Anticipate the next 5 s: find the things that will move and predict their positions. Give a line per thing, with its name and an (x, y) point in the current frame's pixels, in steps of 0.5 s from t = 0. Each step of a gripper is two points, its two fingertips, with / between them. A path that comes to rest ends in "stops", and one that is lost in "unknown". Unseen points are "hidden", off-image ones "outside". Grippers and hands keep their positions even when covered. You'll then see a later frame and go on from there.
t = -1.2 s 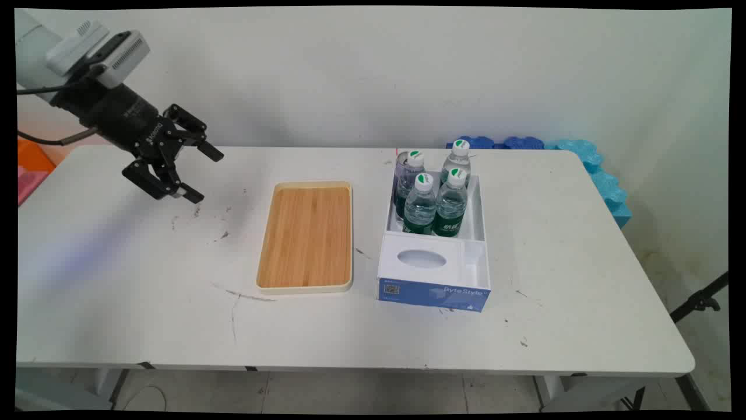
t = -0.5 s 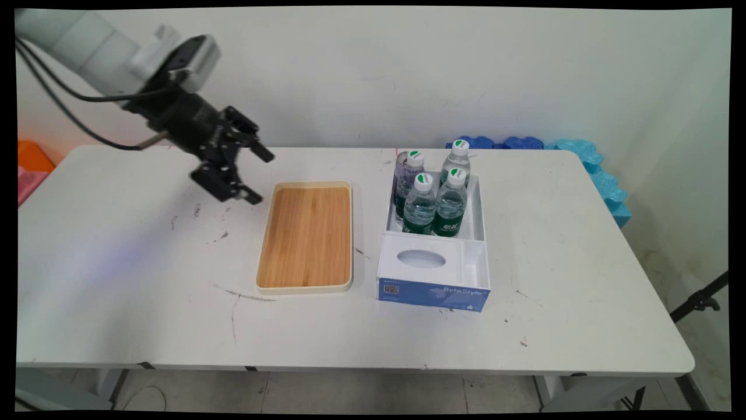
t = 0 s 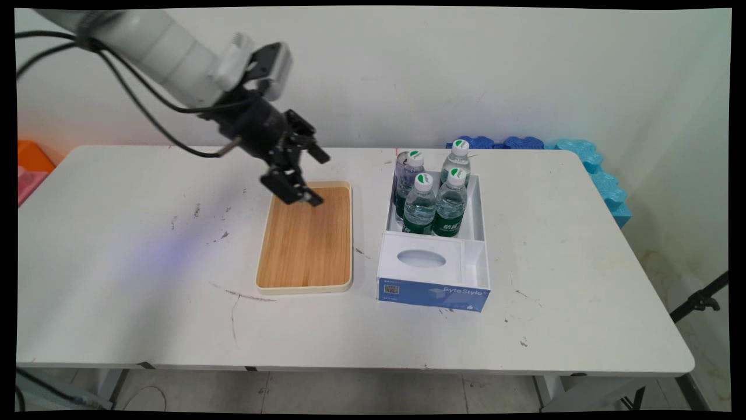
clear water bottle with green label: (420, 211) (420, 211) (420, 211) (420, 211) (421, 212) (423, 212) (410, 199) (386, 173) (361, 148) (319, 135) (308, 143)
black robot gripper: (328, 160)/(321, 203) (370, 166)/(368, 210) (395, 174)/(395, 216) (414, 182)/(414, 220) (420, 187)/(421, 220) (427, 193)/(428, 220) (417, 181)/(418, 206) (391, 154)/(393, 180) (366, 126)/(368, 153) (322, 114)/(325, 141) (312, 123)/(314, 149)

